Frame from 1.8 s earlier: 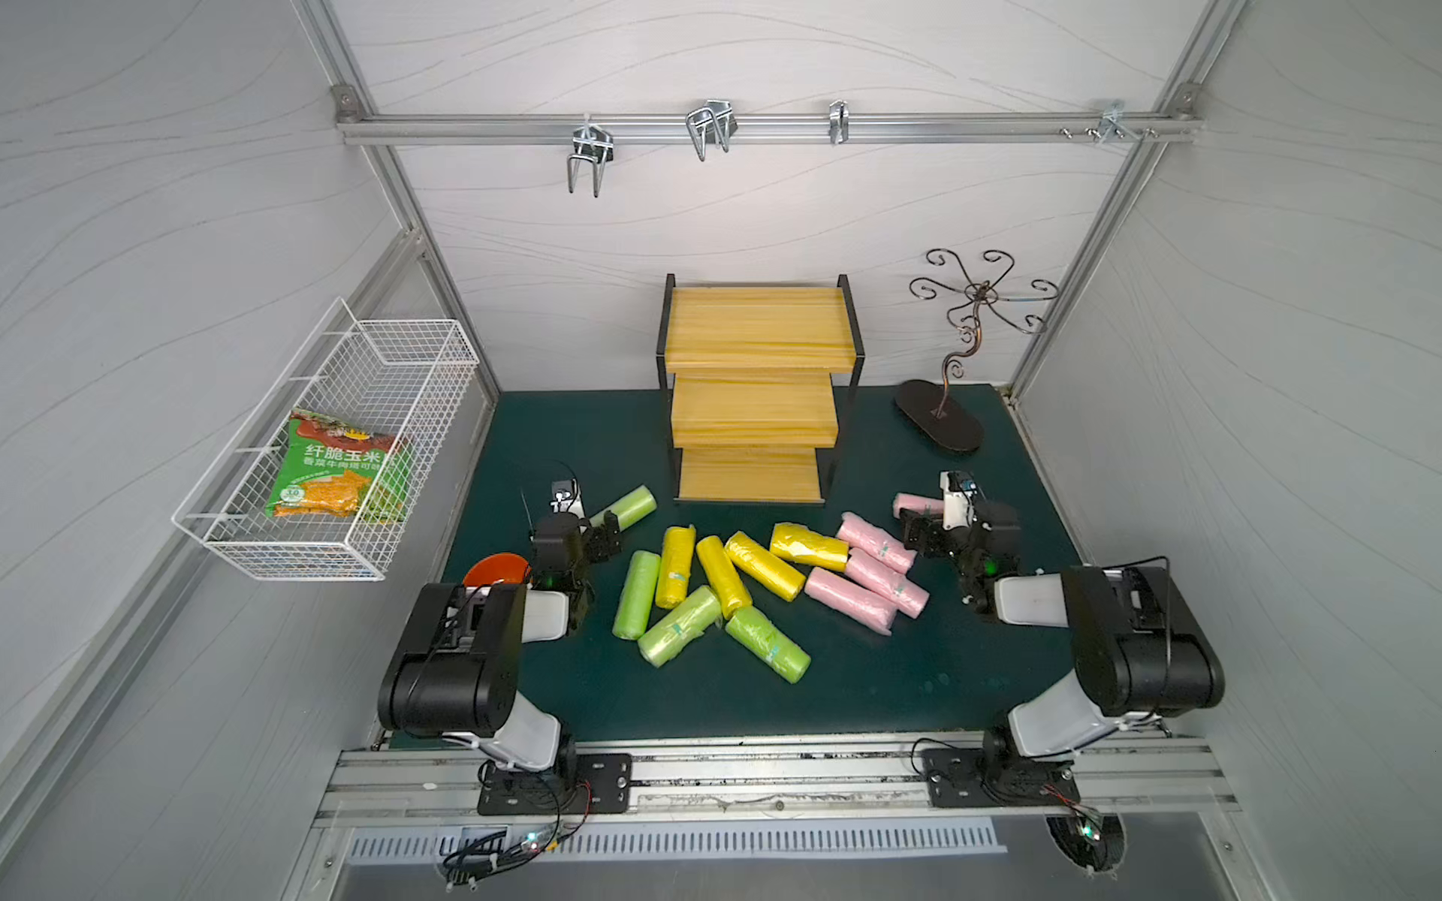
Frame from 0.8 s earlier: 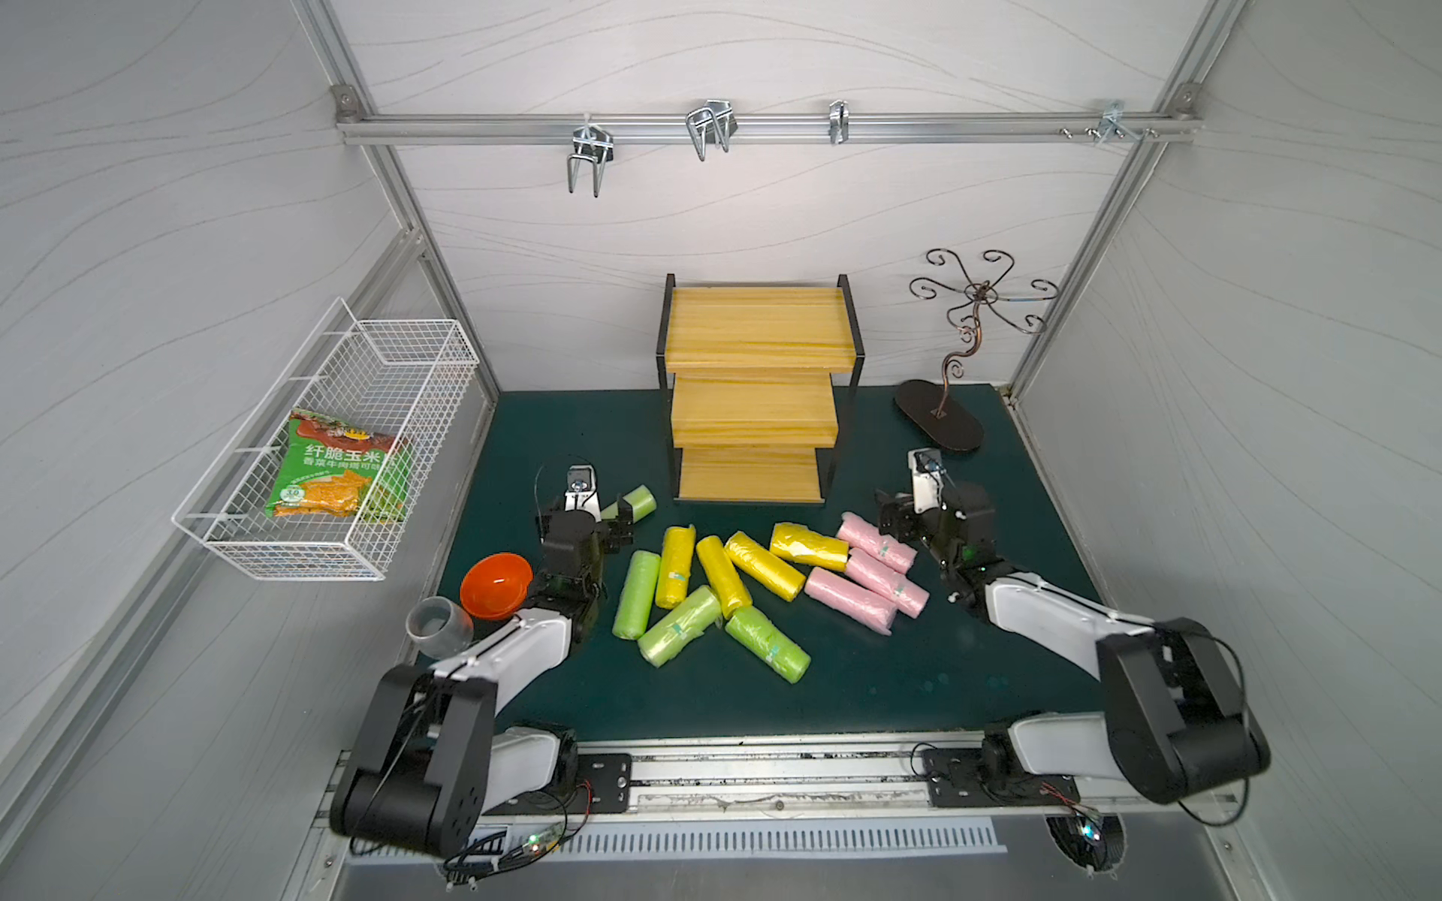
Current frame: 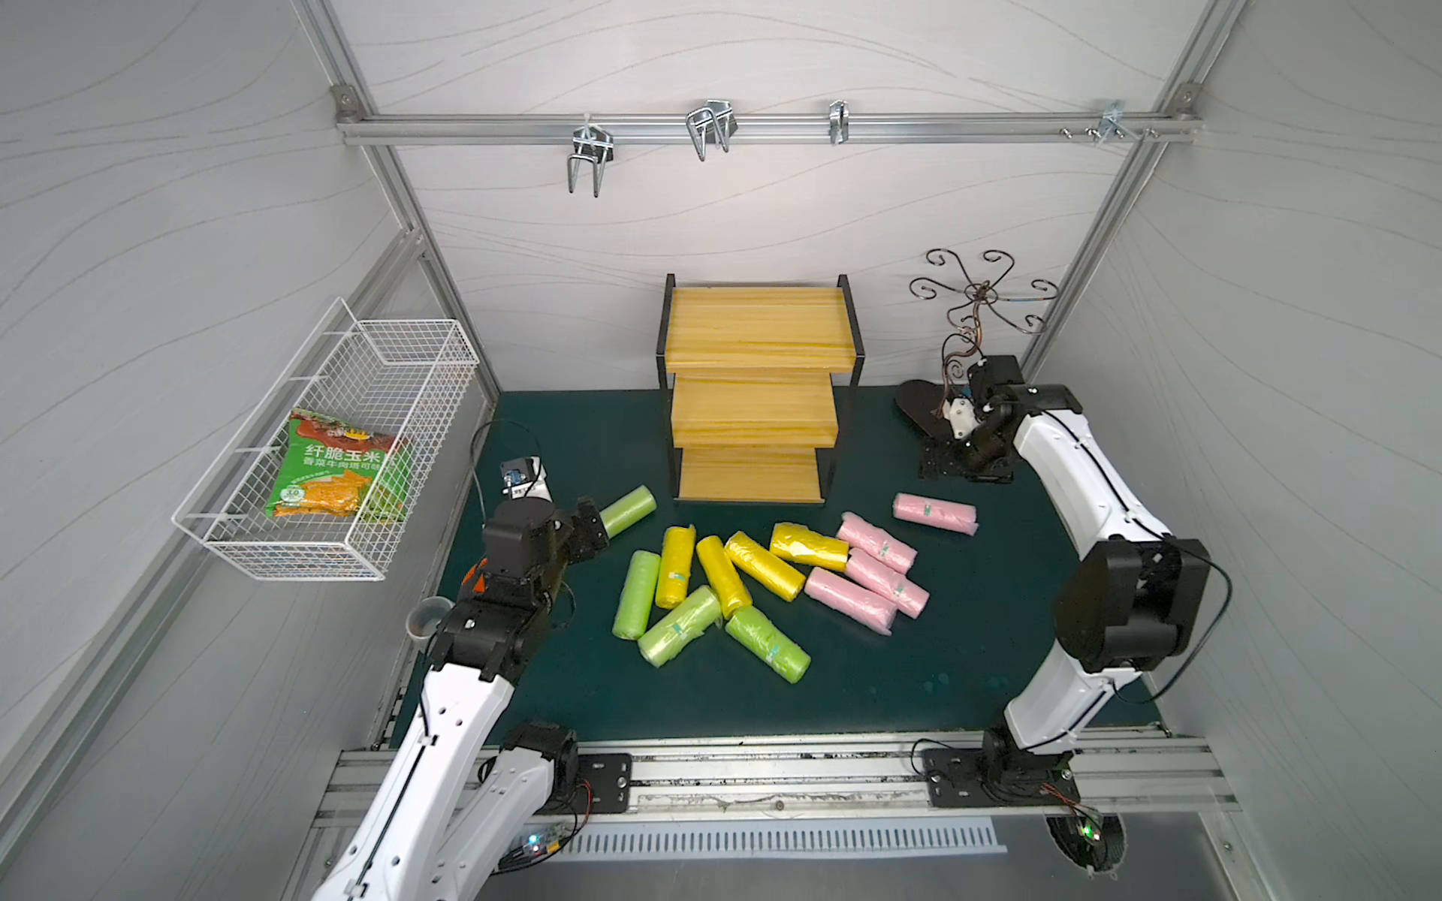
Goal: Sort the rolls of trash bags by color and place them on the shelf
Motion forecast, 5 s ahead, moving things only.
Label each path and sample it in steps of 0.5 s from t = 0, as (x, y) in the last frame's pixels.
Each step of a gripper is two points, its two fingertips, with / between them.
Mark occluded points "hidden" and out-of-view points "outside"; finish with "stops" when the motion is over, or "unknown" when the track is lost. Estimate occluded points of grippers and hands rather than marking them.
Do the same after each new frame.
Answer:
pink trash bag roll: (935, 514) (935, 514) (935, 514) (933, 509) (917, 516) (923, 512) (928, 509) (873, 404) (829, 314) (826, 293) (823, 298)
robot's left gripper: (536, 513)/(592, 499) (542, 528)/(602, 513) (544, 533)/(606, 518) (548, 535)/(609, 520) (548, 535)/(610, 520) (549, 535)/(610, 520) (544, 532)/(608, 522) (546, 532)/(611, 522) (550, 532)/(614, 523) stops
robot's right gripper: (922, 475)/(971, 477) (904, 504)/(942, 480) (925, 516)/(961, 493) (910, 524)/(942, 502) (901, 532)/(932, 516) (908, 527)/(923, 526) (914, 514)/(931, 517) (899, 377)/(915, 382) (801, 325)/(810, 328) (808, 296)/(816, 302) (804, 303)/(815, 307)

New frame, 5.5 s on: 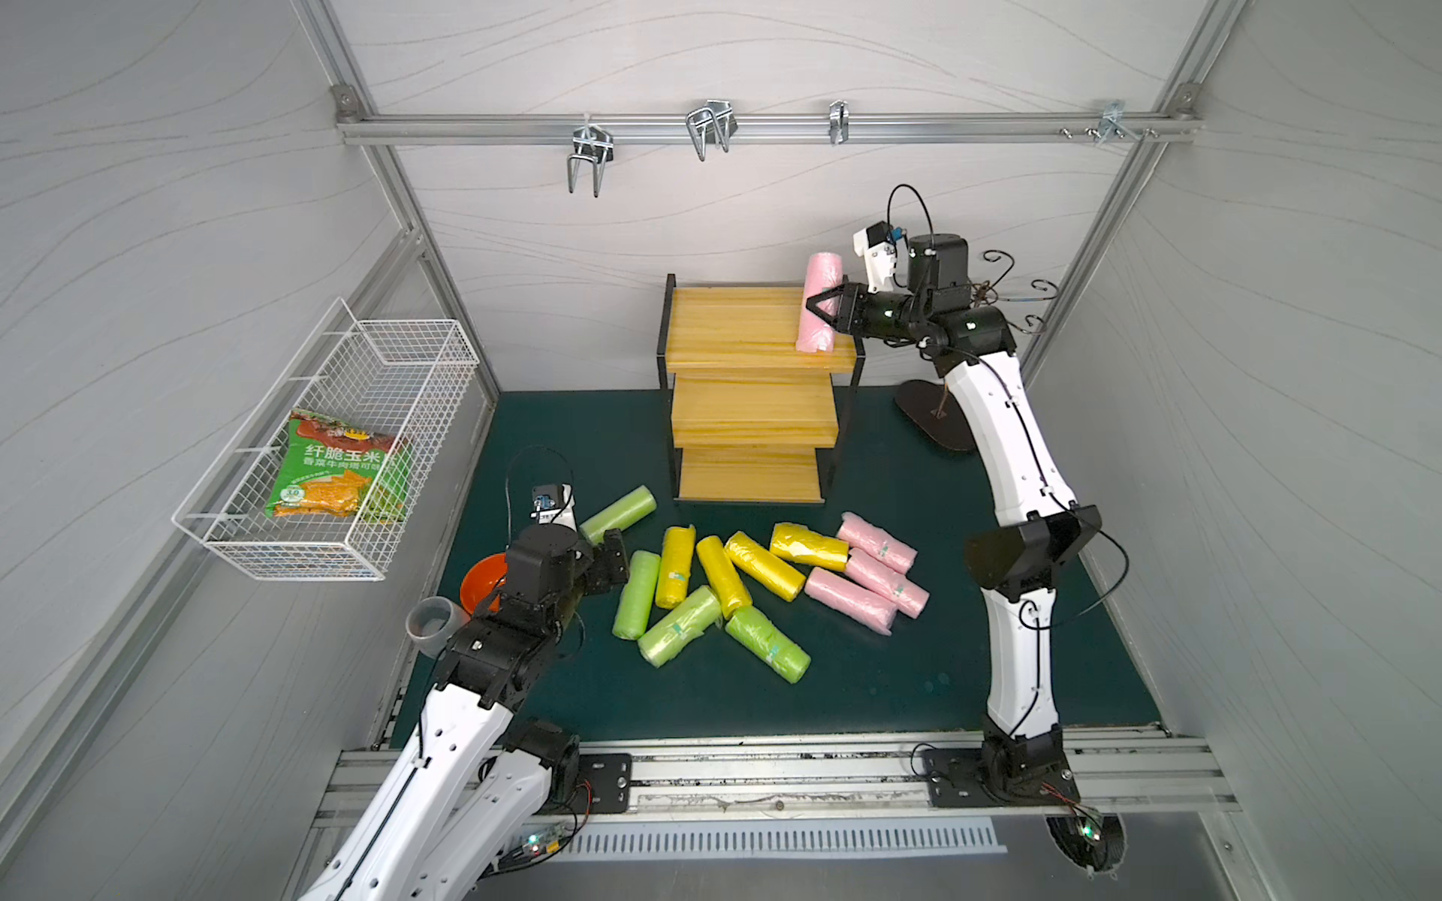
pink trash bag roll: (820, 302) (824, 308) (828, 314) (818, 318) (795, 319) stops
robot's left gripper: (556, 540)/(619, 533) (556, 541)/(619, 533) (557, 541)/(619, 534) (557, 541)/(619, 534) (557, 541)/(619, 534) (557, 540)/(620, 533) (561, 531)/(625, 522) (560, 543)/(619, 529) (559, 433)/(627, 413) (574, 499)/(625, 473) (605, 471)/(649, 457)
robot's right gripper: (810, 304)/(818, 305) (833, 300)/(843, 305) (828, 310)/(836, 318) (810, 308)/(825, 318) (807, 299)/(834, 312) (817, 310)/(849, 321) (948, 332)/(958, 361) (920, 470)/(962, 478) (886, 436)/(921, 441) (872, 432)/(893, 433) (838, 422)/(862, 417)

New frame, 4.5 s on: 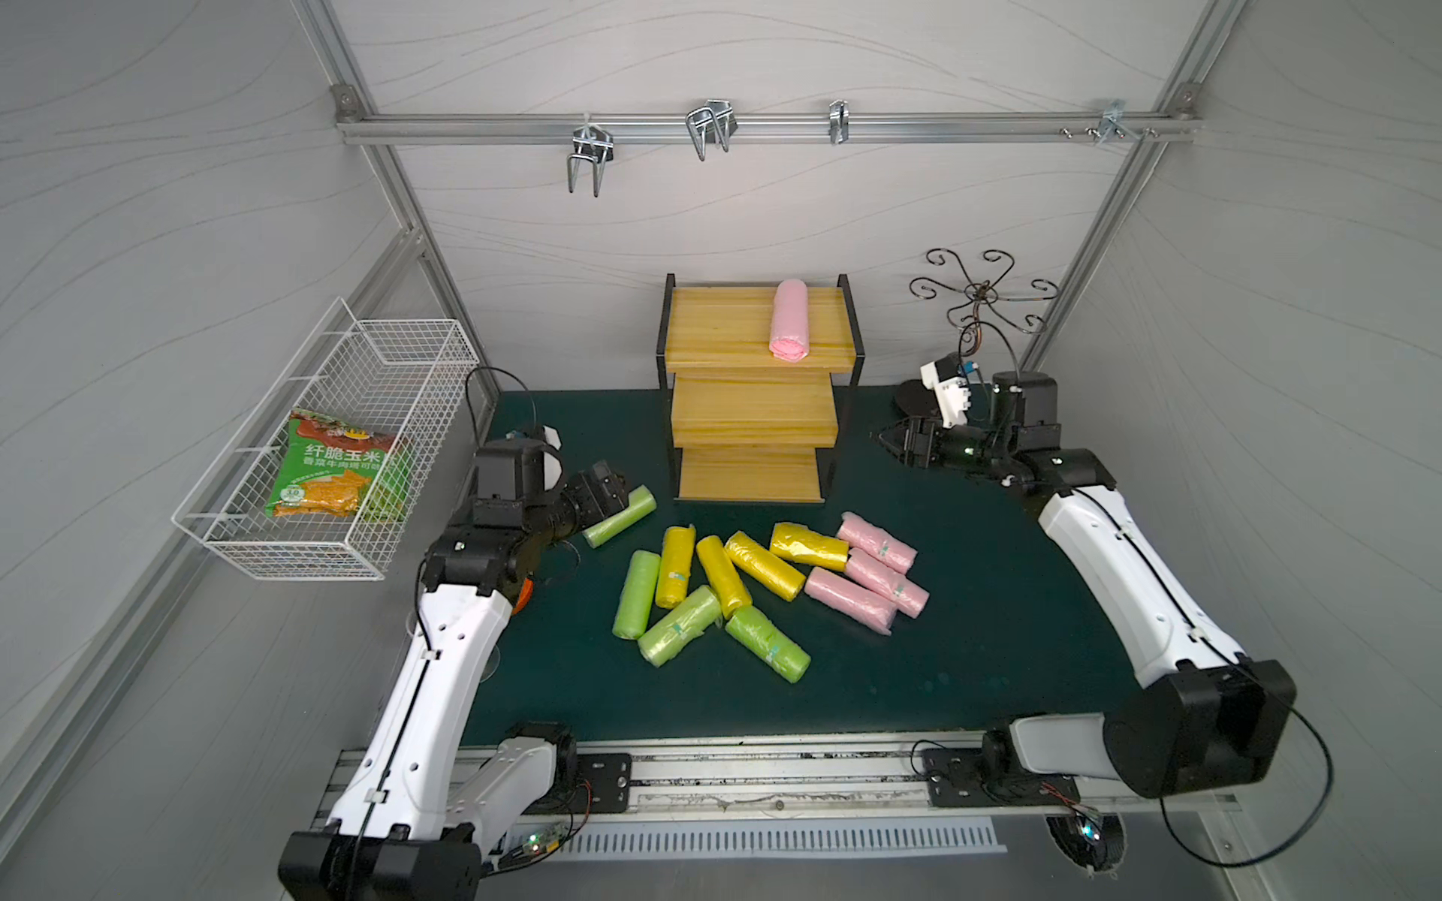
pink trash bag roll: (791, 320) (791, 320) (791, 320) (790, 319) (789, 318) (789, 318) (792, 319) (795, 329) (799, 347) (801, 357) (804, 358)
three-tier wooden shelf: (757, 387) (757, 387) (757, 387) (757, 387) (757, 387) (757, 388) (759, 389) (761, 399) (765, 415) stops
robot's left gripper: (579, 503)/(629, 478) (606, 469)/(649, 455) (635, 453)/(678, 455) (656, 442)/(692, 450) (664, 416)/(684, 420) (674, 404)/(682, 406) (675, 404)/(682, 406) (681, 426)/(688, 428) (680, 446)/(687, 448) (673, 458)/(704, 469) (624, 450)/(683, 459)
robot's right gripper: (869, 435)/(890, 435) (837, 420)/(862, 416) (823, 410)/(849, 404) (819, 407)/(842, 400) (823, 422)/(841, 417) (828, 417)/(841, 415) (834, 416)/(840, 414) (844, 428)/(849, 427) (849, 449)/(855, 447) (843, 469)/(867, 461) (888, 469)/(929, 458)

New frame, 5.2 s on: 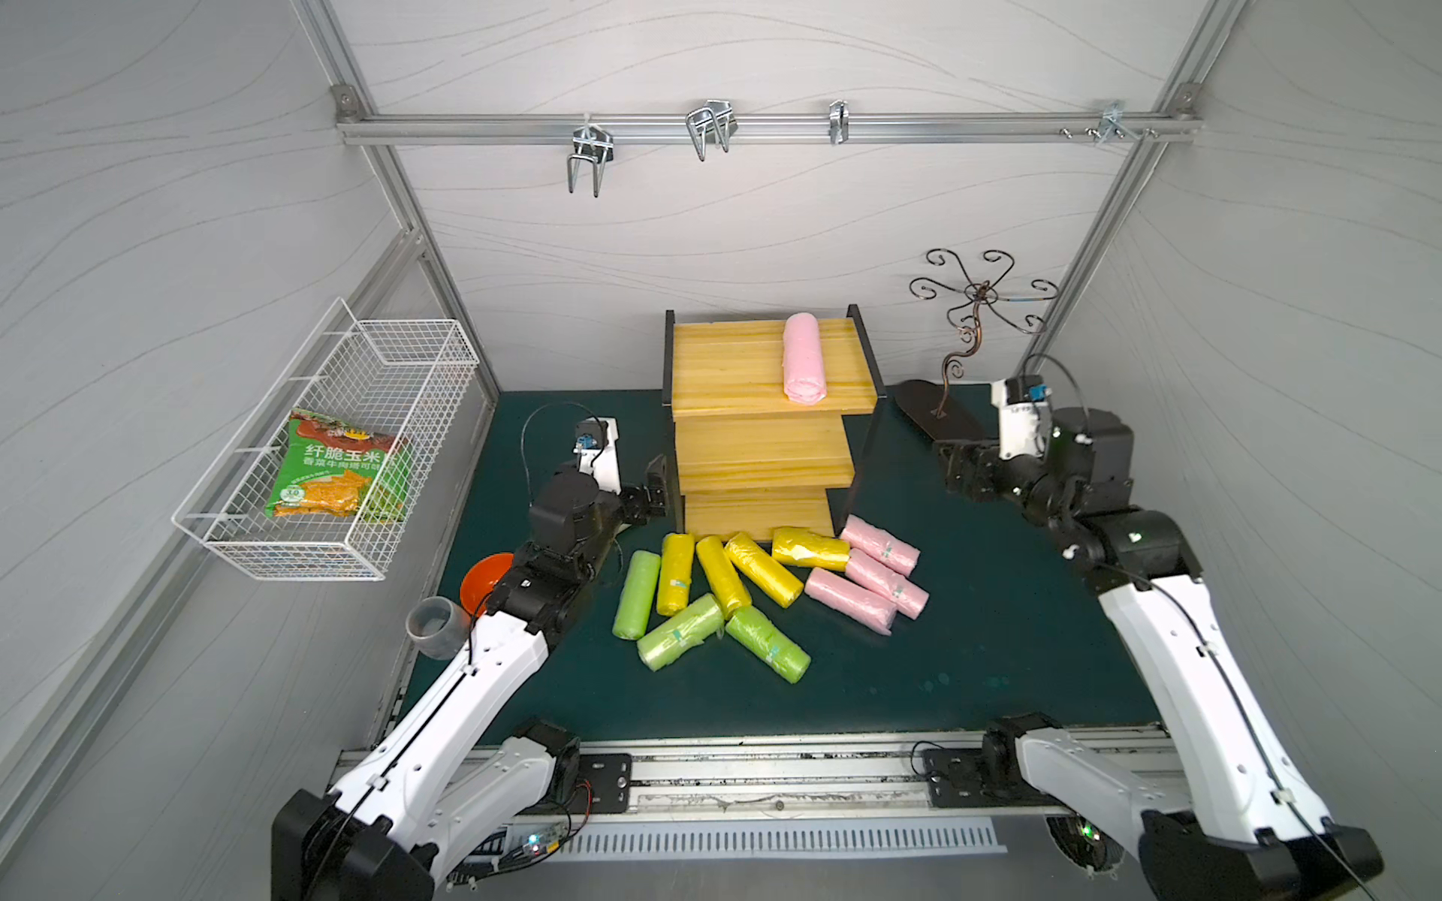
pink trash bag roll: (879, 545) (879, 545) (879, 545) (881, 544) (890, 538) (898, 519) (921, 423) (876, 356) (852, 348) (839, 345) (838, 348)
robot's left gripper: (600, 453)/(663, 457) (550, 495)/(617, 491) (546, 525)/(610, 517) (548, 530)/(611, 522) (550, 532)/(613, 524) (554, 538)/(616, 529) stops
robot's right gripper: (936, 446)/(988, 443) (909, 508)/(946, 516) (868, 544)/(910, 539) (868, 551)/(910, 545) (880, 544)/(908, 543) (884, 543)/(905, 543) (924, 413)/(947, 417) (860, 352)/(873, 357) (831, 347)/(843, 353) (832, 344)/(852, 350) (834, 339)/(860, 346)

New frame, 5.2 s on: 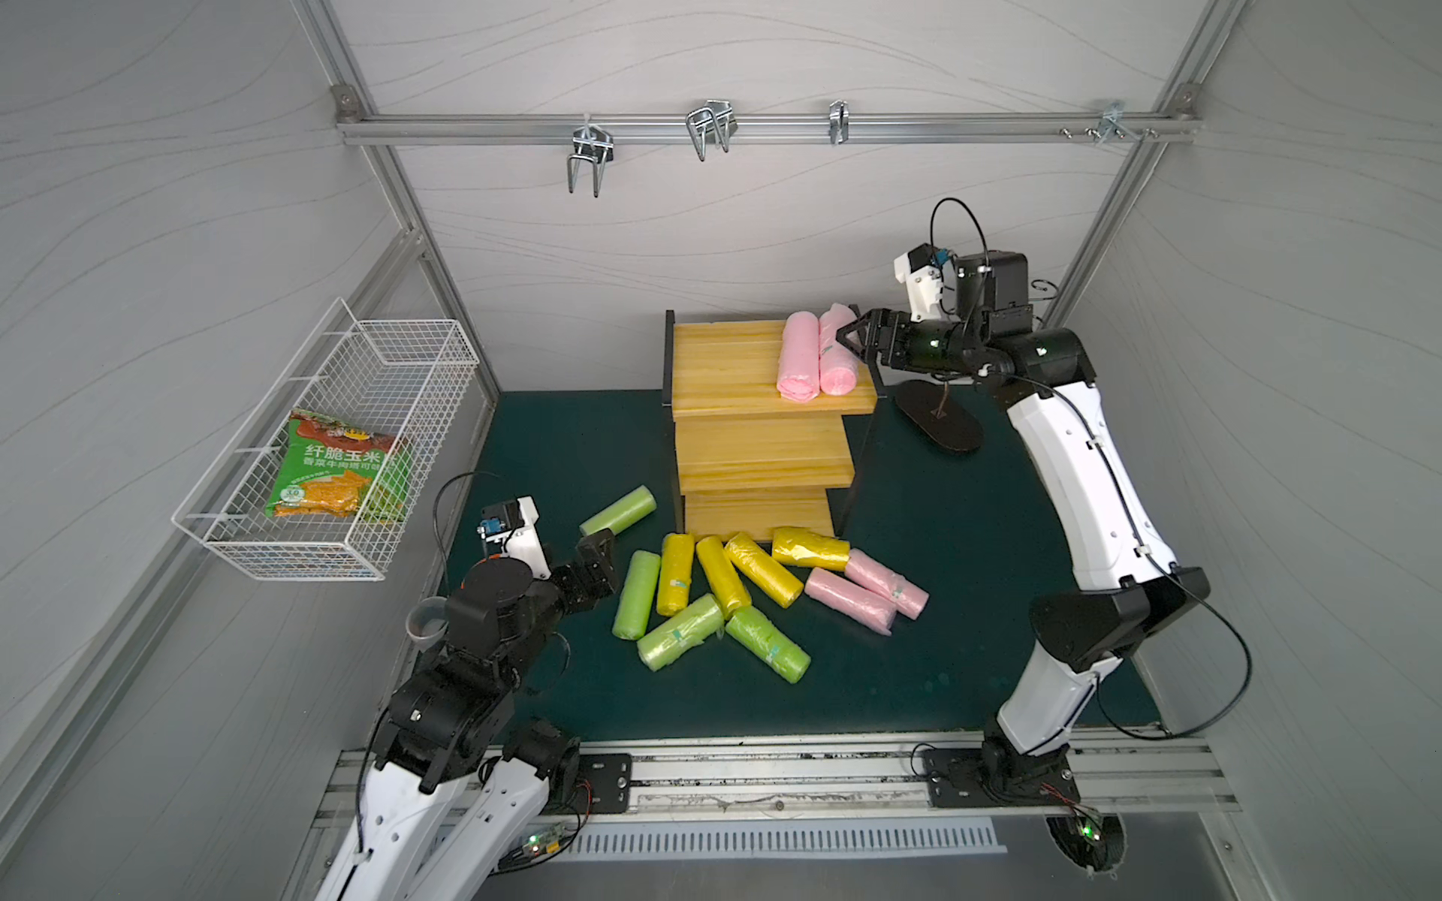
pink trash bag roll: (849, 599) (849, 599) (849, 599) (849, 599) (839, 617) (831, 628) (832, 628) (833, 628) (831, 628) stops
pink trash bag roll: (888, 583) (888, 583) (888, 583) (888, 583) (870, 601) (858, 613) stops
robot's left gripper: (553, 547)/(610, 532) (546, 545)/(605, 531) (583, 571)/(625, 553) (653, 622)/(693, 603) (739, 632)/(791, 605) (778, 616)/(824, 598) (805, 623)/(845, 614) (810, 626)/(850, 618) (817, 621)/(855, 613) (816, 629)/(844, 624) (819, 631)/(842, 626)
robot's right gripper: (838, 335)/(871, 341) (947, 372)/(986, 380) (924, 545)/(952, 562) (899, 562)/(914, 571) (873, 595)/(887, 602) (888, 554)/(911, 563) (951, 519)/(987, 526) (954, 542)/(992, 548) (951, 548)/(990, 554) stops

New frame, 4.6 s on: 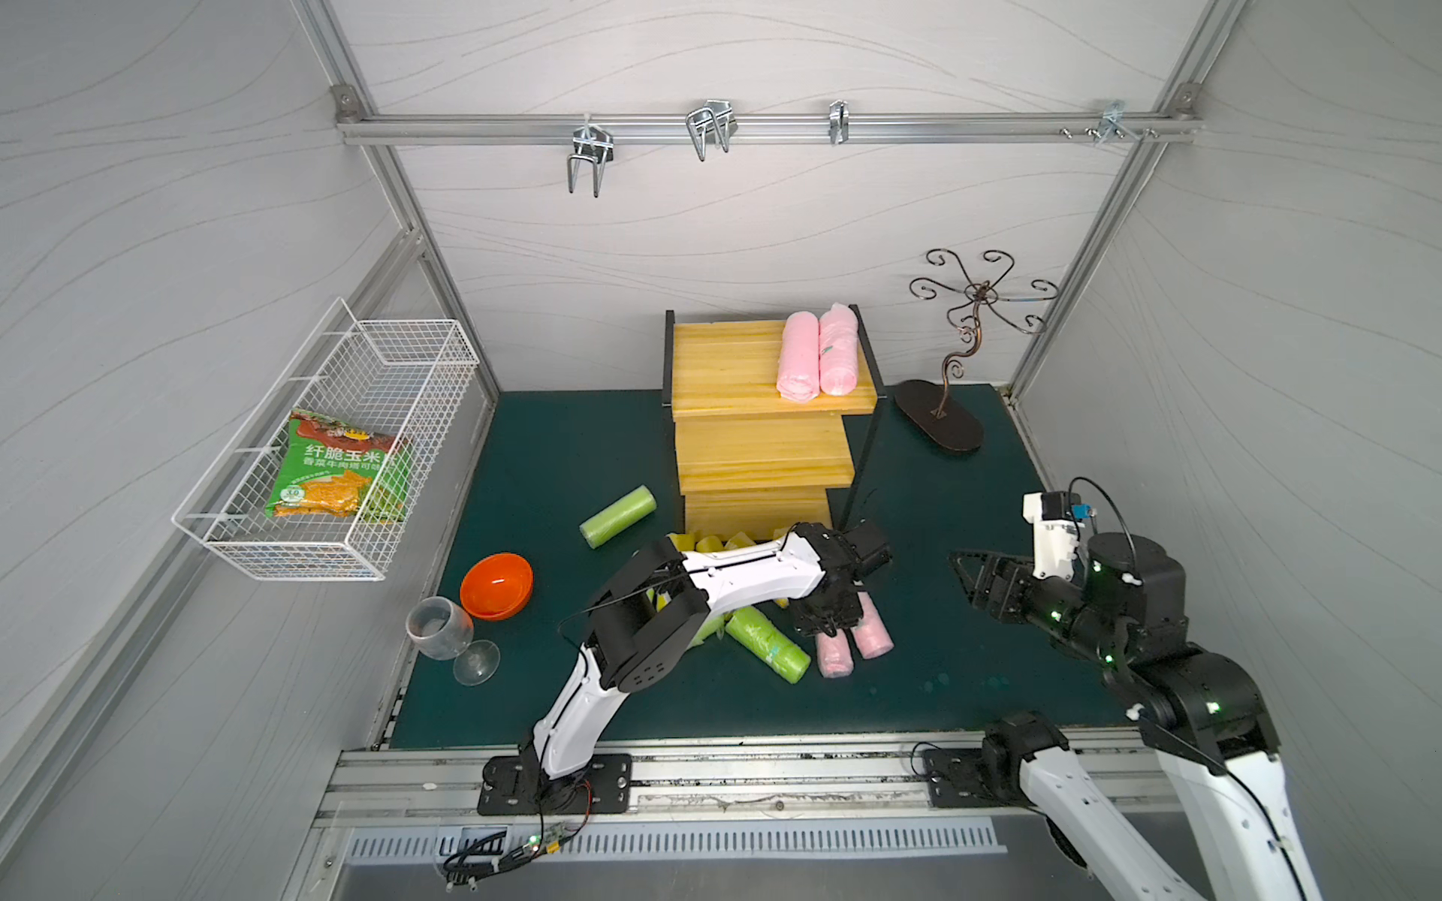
pink trash bag roll: (827, 628) (821, 621) (812, 590) (785, 485) (746, 413) (718, 360) (709, 343) (707, 338) (699, 360) stops
robot's left gripper: (817, 629)/(842, 623) (819, 630)/(842, 626) (808, 576)/(833, 575) (767, 465)/(796, 470) (703, 373)/(729, 375) (708, 366)/(731, 367) (691, 338)/(714, 338) (697, 340)/(720, 340) (698, 342)/(706, 341) (676, 352)/(720, 348) (644, 325)/(719, 319)
robot's right gripper: (947, 555)/(987, 559) (945, 556)/(986, 560) (960, 545)/(1003, 548) (959, 545)/(1002, 548) (946, 562)/(987, 565) (939, 573)/(979, 577) (935, 577)/(975, 581) stops

